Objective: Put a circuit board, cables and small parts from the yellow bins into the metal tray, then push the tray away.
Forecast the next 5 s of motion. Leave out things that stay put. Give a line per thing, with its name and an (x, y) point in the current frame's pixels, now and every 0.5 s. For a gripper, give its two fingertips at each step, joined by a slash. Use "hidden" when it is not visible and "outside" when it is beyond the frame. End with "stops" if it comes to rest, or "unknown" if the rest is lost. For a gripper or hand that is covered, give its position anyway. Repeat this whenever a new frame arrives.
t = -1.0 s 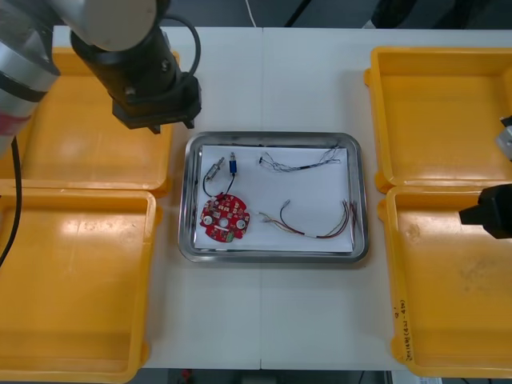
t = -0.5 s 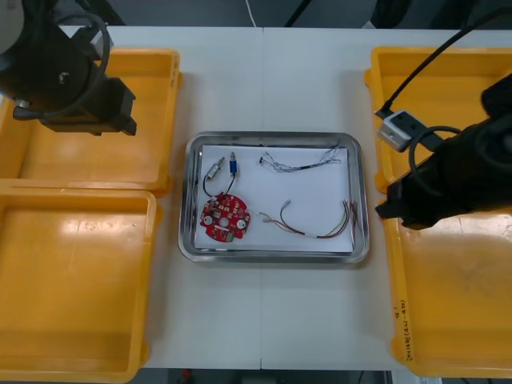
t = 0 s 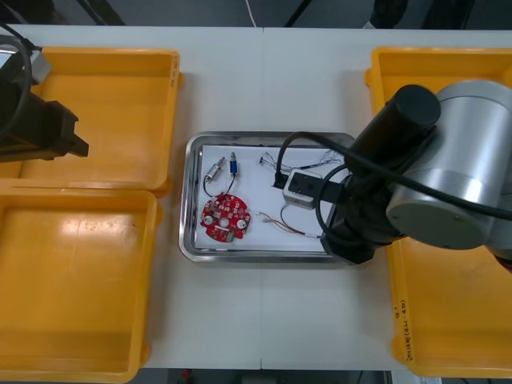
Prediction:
metal tray: (274, 197) (274, 197) (274, 197) (274, 197) (274, 199) (274, 183) (275, 164) (275, 145) (271, 125) (275, 107) (278, 92)
red circuit board with plugs: (224, 210) (224, 210) (224, 210) (224, 210) (224, 212) (226, 197) (228, 178) (229, 159) (226, 139) (231, 121) (234, 104)
thin black and white cable: (300, 162) (300, 162) (300, 162) (300, 162) (300, 164) (300, 151) (301, 133) (302, 116) (296, 97) (300, 81) (303, 67)
multicolored cable: (310, 224) (310, 224) (310, 224) (310, 224) (310, 226) (310, 210) (310, 190) (309, 171) (305, 149) (307, 132) (308, 118)
robot's left gripper: (85, 152)/(56, 156) (55, 176)/(25, 180) (35, 200)/(4, 204) (31, 205)/outside stops
robot's right gripper: (330, 244)/(340, 216) (283, 260)/(285, 232) (279, 282)/(278, 254) (274, 276)/(274, 249) (275, 265)/(275, 258) (276, 259)/(276, 252) (274, 231)/(274, 224) (278, 205)/(278, 199) (276, 181)/(276, 175) (279, 162)/(279, 156) (278, 144)/(279, 138)

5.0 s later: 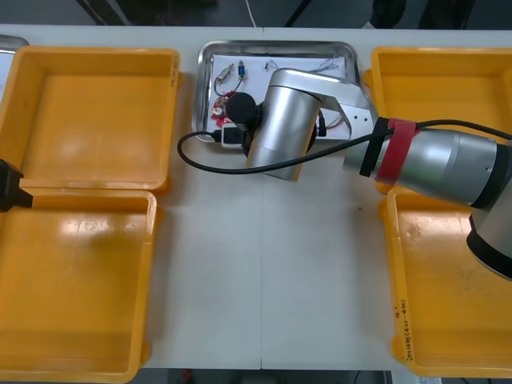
metal tray: (278, 92) (280, 81) stops
red circuit board with plugs: (234, 104) (237, 93) stops
thin black and white cable: (303, 67) (305, 58) stops
multicolored cable: (308, 118) (310, 106) stops
robot's right gripper: (278, 144)/(279, 138) (280, 132)/(280, 126) (279, 135)/(280, 115) (278, 143)/(285, 119) (308, 158)/(318, 131) (337, 146)/(361, 129) (430, 175)/(459, 167) (495, 203)/outside (510, 232)/outside (508, 234)/outside (506, 234)/outside

